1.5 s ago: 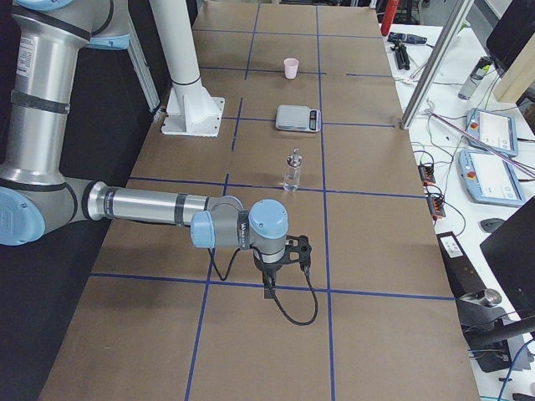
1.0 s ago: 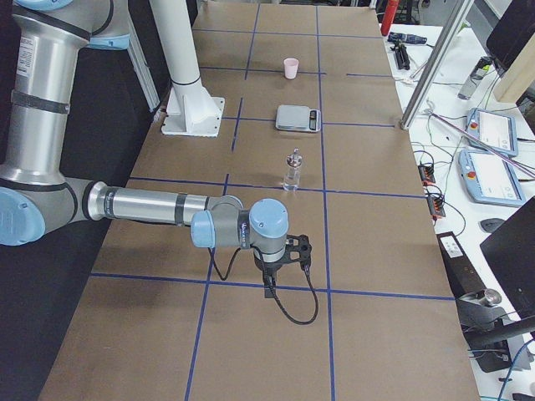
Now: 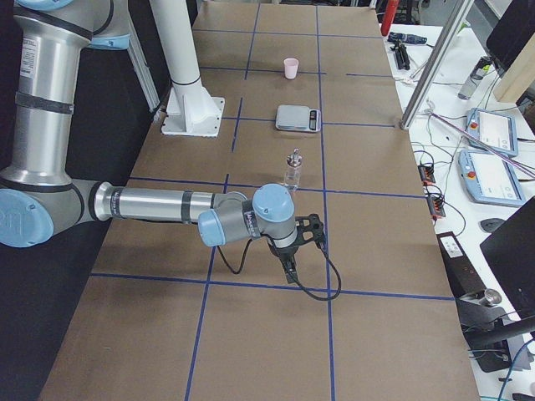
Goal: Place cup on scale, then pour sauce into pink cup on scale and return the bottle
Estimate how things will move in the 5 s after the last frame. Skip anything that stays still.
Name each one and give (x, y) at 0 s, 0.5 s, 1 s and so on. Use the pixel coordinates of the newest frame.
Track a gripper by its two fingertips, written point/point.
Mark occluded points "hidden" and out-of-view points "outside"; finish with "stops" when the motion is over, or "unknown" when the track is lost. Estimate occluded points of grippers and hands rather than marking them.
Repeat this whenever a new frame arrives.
pink cup: (291, 68) (291, 68) (291, 68) (291, 68) (291, 68) (291, 68) (291, 68) (291, 69) (295, 73) (296, 84) (296, 100)
robot's left gripper: outside/(302, 0) outside outside/(312, 3) (313, 24)/(307, 28) (305, 39)/(302, 45) (297, 52)/(294, 58) (291, 60)/(288, 65) (289, 64)/(288, 66) (294, 66)/(294, 66) (301, 81)/(301, 81) (298, 95)/(298, 95)
robot's right gripper: (286, 249)/(292, 277) (303, 230)/(315, 254) (303, 229)/(316, 253) (302, 230)/(314, 255) (302, 231)/(313, 256) stops

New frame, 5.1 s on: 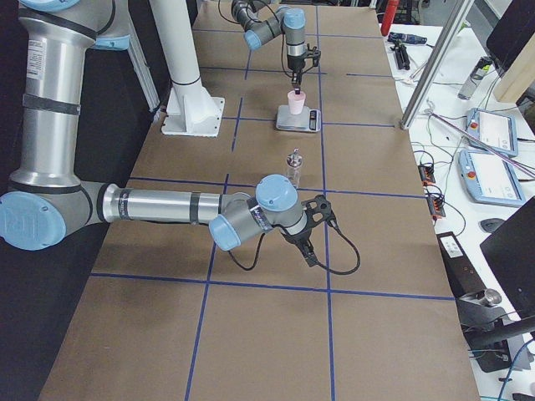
robot's left gripper: (297, 96)/(297, 96) (297, 100)/(297, 100) (298, 93)/(295, 100) (304, 71)/(298, 80) (314, 31)/(305, 41) outside/(311, 3) outside stops
robot's right gripper: (301, 235)/(313, 260) (301, 235)/(313, 260) (301, 234)/(313, 260) (305, 218)/(315, 244) (300, 171)/(305, 197) (291, 137)/(293, 160) (279, 127)/(280, 147) (274, 138)/(274, 156) (276, 158)/(276, 176) (278, 162)/(278, 179) (282, 161)/(283, 177)

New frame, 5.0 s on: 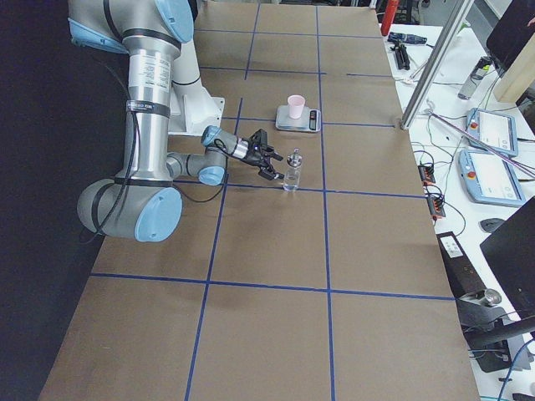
clear glass sauce bottle: (293, 172) (293, 172) (293, 172) (293, 172) (293, 170) (294, 166) (295, 161) (296, 158) (296, 157) (298, 145) (299, 135)
robot's right gripper: (282, 160)/(283, 177) (286, 161)/(287, 178) (290, 162)/(291, 179) (295, 159)/(296, 176) (298, 162)/(298, 179) (302, 159)/(303, 171) (304, 155)/(304, 166) (304, 147)/(305, 158) (304, 146)/(306, 157) (303, 135)/(307, 142) (305, 125)/(309, 131)

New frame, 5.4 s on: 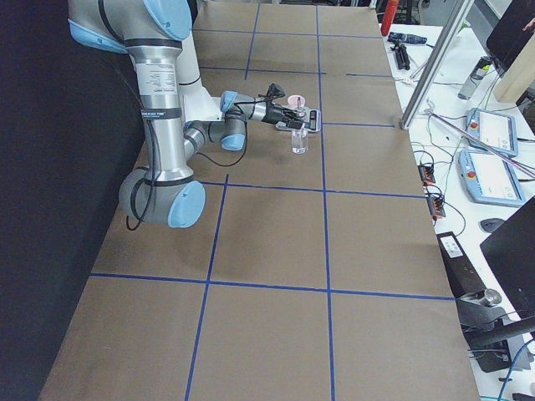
clear glass sauce bottle: (300, 130) (300, 124) (300, 117) (300, 118) (302, 117) (304, 116) (306, 114) stops
robot's right gripper: (305, 119)/(310, 125) (307, 111)/(311, 113) (306, 111)/(311, 107) (304, 114)/(309, 107) (305, 113)/(310, 104) (308, 115)/(313, 105) (309, 116)/(314, 105) (310, 115)/(315, 102) stops

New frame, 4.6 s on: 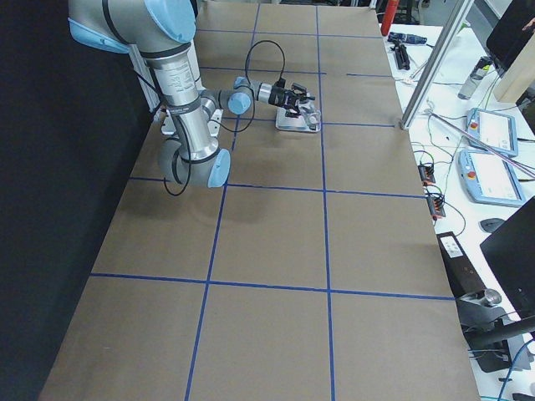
clear glass sauce bottle: (308, 112) (308, 112) (308, 112) (308, 112) (307, 112) (307, 113) (306, 113) (304, 112) (302, 110) (301, 120) (301, 129)
robot's right gripper: (311, 113)/(315, 100) (311, 113)/(315, 100) (311, 113)/(315, 100) (311, 113)/(315, 100) (311, 113)/(315, 100) (311, 111)/(315, 100) (309, 110)/(314, 101) (306, 107)/(312, 104) (306, 102)/(311, 105) (307, 96)/(311, 103) (307, 114)/(309, 123)

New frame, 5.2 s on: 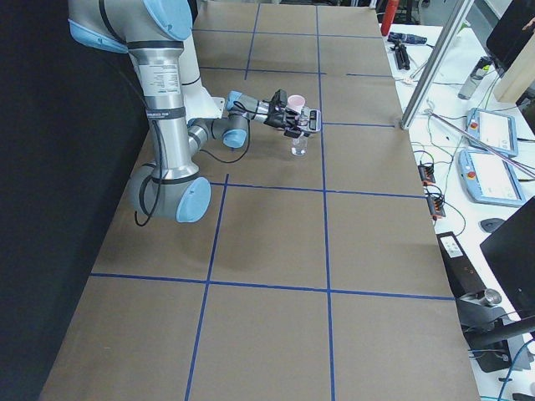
clear glass sauce bottle: (301, 134) (300, 146) (300, 158) (298, 167) stops
robot's right gripper: (308, 125)/(309, 135) (310, 137)/(309, 149) (308, 152)/(307, 163) (308, 157)/(306, 169) (307, 159)/(306, 171) (307, 159)/(304, 174) (306, 162)/(303, 179) (306, 159)/(304, 177) (305, 158)/(304, 175) (303, 154)/(302, 171) (298, 155)/(297, 171)

